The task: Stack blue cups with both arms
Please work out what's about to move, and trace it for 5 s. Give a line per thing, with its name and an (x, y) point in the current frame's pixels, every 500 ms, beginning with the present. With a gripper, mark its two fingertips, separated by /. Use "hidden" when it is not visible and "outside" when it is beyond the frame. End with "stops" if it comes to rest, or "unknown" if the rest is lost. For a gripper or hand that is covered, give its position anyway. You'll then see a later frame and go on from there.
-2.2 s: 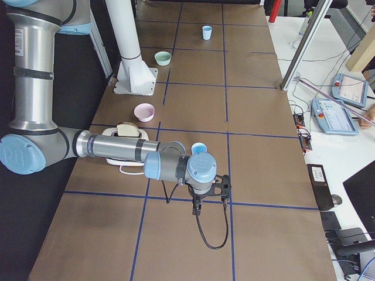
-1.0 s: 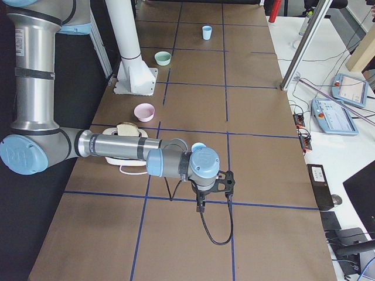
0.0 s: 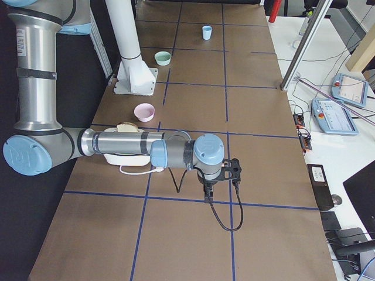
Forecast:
light blue cup: (207, 33) (207, 33) (207, 33) (207, 33) (207, 33) (207, 33) (208, 33) (209, 33) (207, 48) (206, 64) (207, 72)
robot's left gripper: outside (206, 3)/(206, 8) (206, 15)/(207, 20) (205, 23)/(206, 28) (206, 26)/(206, 31) (206, 29)/(206, 32) (205, 31)/(205, 31) (206, 30)/(206, 31) (208, 43)/(208, 44) (205, 63)/(205, 64) (207, 72)/(207, 72)

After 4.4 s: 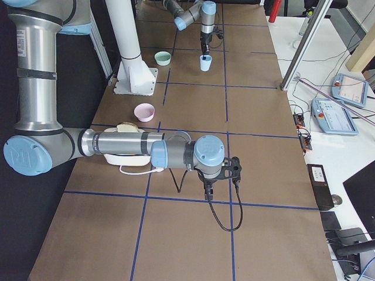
light blue cup: (206, 63) (207, 70) (208, 77) stops
robot's left gripper: (204, 61)/(204, 61) (207, 71)/(207, 71) (206, 75)/(207, 75) (205, 71)/(208, 76) (205, 57)/(209, 63) (204, 41)/(207, 47) (203, 24)/(205, 31) (204, 14)/(205, 21) (205, 11)/(207, 17) (206, 5)/(207, 11) (208, 1)/(206, 8)
robot's right gripper: (209, 172)/(209, 194) (209, 172)/(209, 194) (209, 172)/(209, 194) (209, 172)/(209, 194) (210, 170)/(210, 192) (215, 158)/(213, 178) (208, 151)/(207, 169) (202, 148)/(200, 165) (198, 151)/(197, 167) (197, 153)/(196, 169) (197, 158)/(197, 164)

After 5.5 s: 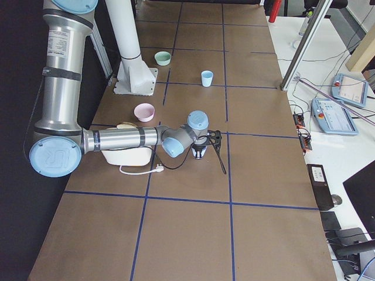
light blue cup: (199, 150) (202, 119) (205, 88) (206, 69) (206, 65) (207, 66) (207, 70) (207, 77) stops
robot's right gripper: (200, 151)/(200, 151) (207, 126)/(207, 126) (210, 90)/(210, 90) (204, 70)/(204, 70) (206, 69)/(206, 70) (206, 71)/(206, 71) (207, 70)/(207, 71) (208, 65)/(207, 72) (212, 63)/(211, 73) (218, 79)/(220, 91) (226, 113)/(230, 127)

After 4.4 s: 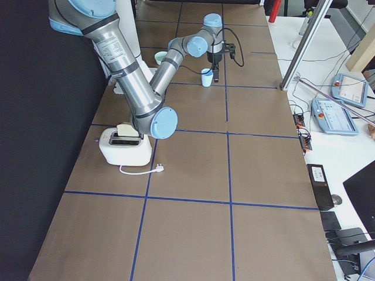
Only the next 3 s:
robot's right gripper: (217, 75)/(218, 86) (225, 106)/(229, 119) (222, 152)/(228, 170) (208, 175)/(210, 196) (204, 183)/(206, 204) (210, 180)/(211, 201) (210, 180)/(211, 201)

